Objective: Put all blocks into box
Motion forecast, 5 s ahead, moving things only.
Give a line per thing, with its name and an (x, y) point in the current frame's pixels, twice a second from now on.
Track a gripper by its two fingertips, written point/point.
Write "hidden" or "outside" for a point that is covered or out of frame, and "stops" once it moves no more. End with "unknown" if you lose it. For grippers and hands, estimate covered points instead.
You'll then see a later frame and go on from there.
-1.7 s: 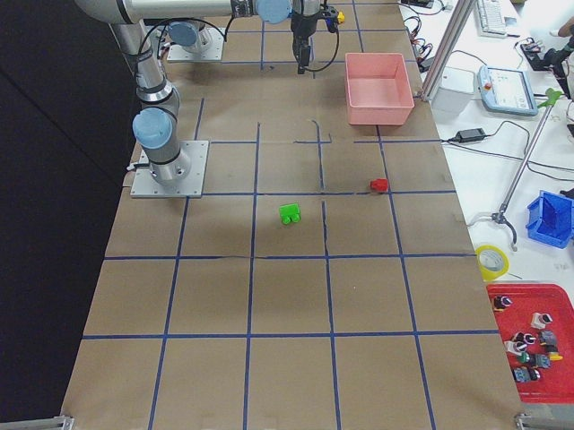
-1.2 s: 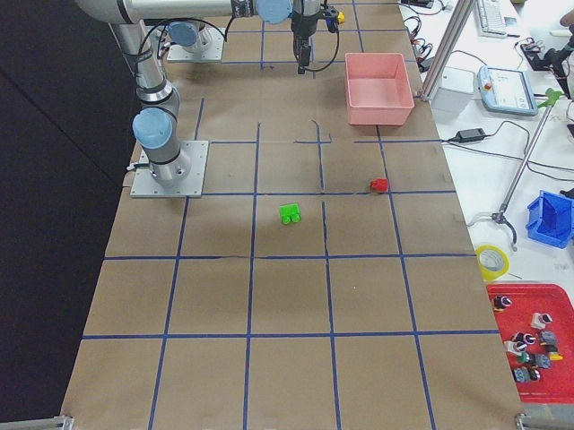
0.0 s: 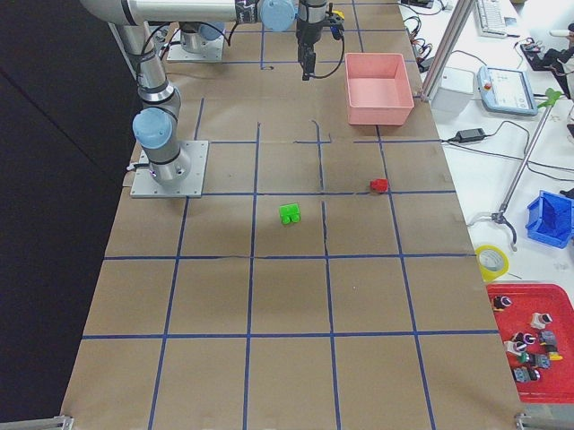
green block: (290, 213) (290, 213) (290, 213) (290, 213) (290, 213) (290, 213) (290, 213) (291, 213) (293, 211) (299, 194) (306, 178)
robot's left gripper: outside outside outside outside/(294, 3) (297, 6)/(292, 14) (295, 10)/(290, 17) (295, 13)/(290, 19) (295, 14)/(291, 18) (299, 4)/(296, 9) outside outside
robot's right gripper: (302, 64)/(305, 81) (300, 91)/(305, 110) (289, 129)/(295, 149) (294, 175)/(299, 196) (290, 194)/(294, 216) (288, 202)/(292, 223) (286, 205)/(289, 227) (285, 210)/(288, 226) (287, 211)/(290, 226) (290, 205)/(293, 220) (297, 185)/(300, 200)

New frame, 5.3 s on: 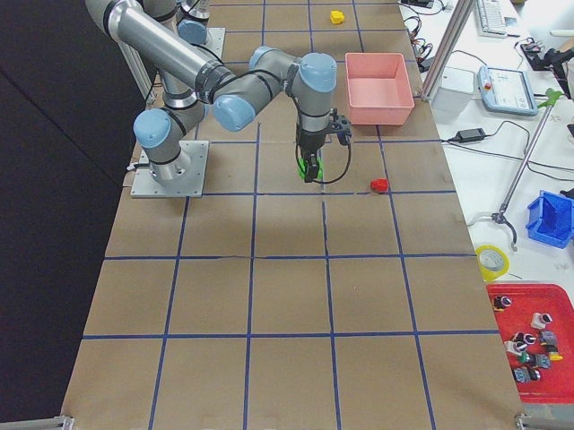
green block: (310, 168) (318, 137) (327, 106) (335, 75) (345, 61) (362, 57) (376, 59) (375, 87) (374, 100) hidden hidden
robot's left gripper: outside (367, 15)/(371, 22) (372, 51)/(376, 58) (375, 57)/(380, 65) (376, 26)/(383, 34) outside outside outside outside outside (347, 9)/(332, 12)
robot's right gripper: (305, 168)/(308, 183) (321, 125)/(324, 138) (327, 94)/(328, 106) (330, 73)/(330, 86) (340, 61)/(340, 74) (360, 53)/(359, 65) (373, 54)/(373, 66) (381, 56)/(382, 72) (383, 56)/(386, 74) (377, 73)/(383, 88) (369, 103)/(375, 120)

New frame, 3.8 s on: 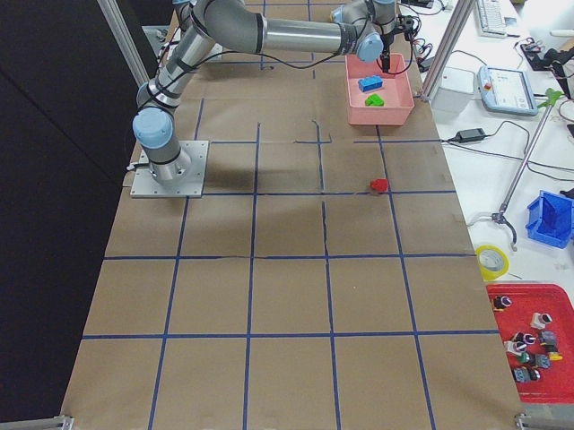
red block: (379, 185) (379, 185) (379, 185) (379, 185) (379, 185) (379, 185) (379, 185) (379, 185) (379, 183) (374, 166) (369, 149)
robot's left gripper: outside outside (349, 3)/(334, 5) (345, 14)/(329, 17) (341, 18)/(326, 21) (341, 18)/(326, 21) (343, 19)/(328, 23) (345, 16)/(330, 20) (344, 17)/(332, 20) (345, 13)/(339, 15) outside
robot's right gripper: (383, 55)/(385, 73) (380, 63)/(384, 79) (372, 84)/(379, 99) (370, 124)/(376, 141) (371, 150)/(377, 168) (374, 163)/(379, 182) (377, 172)/(381, 191) (378, 178)/(381, 196) (380, 182)/(382, 194) (380, 175)/(382, 183) (371, 153)/(372, 161)

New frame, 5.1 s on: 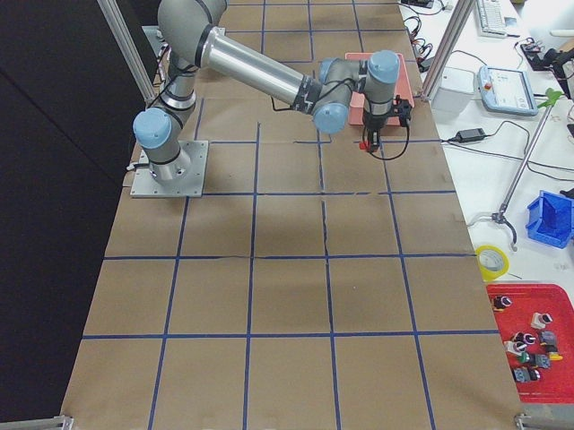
red block: (368, 145) (371, 115) (374, 85) (383, 81) hidden hidden hidden hidden hidden hidden hidden
yellow block: hidden hidden hidden (370, 13) hidden hidden hidden (366, 74) stops
robot's left gripper: outside outside (375, 3)/(371, 7) (373, 20)/(374, 23) (372, 32)/(375, 36) (373, 55)/(376, 59) (372, 63)/(377, 69) (371, 40)/(378, 51) (356, 5)/(360, 17) outside/(330, 1) outside
robot's right gripper: (370, 143)/(370, 151) (366, 102)/(364, 109) (375, 82)/(373, 89) (385, 80)/(383, 87) (383, 77)/(379, 95) (382, 79)/(379, 98) (375, 95)/(376, 113) (352, 92)/(353, 109) (315, 57)/(315, 73) (292, 37)/(293, 53) (289, 42)/(289, 58)

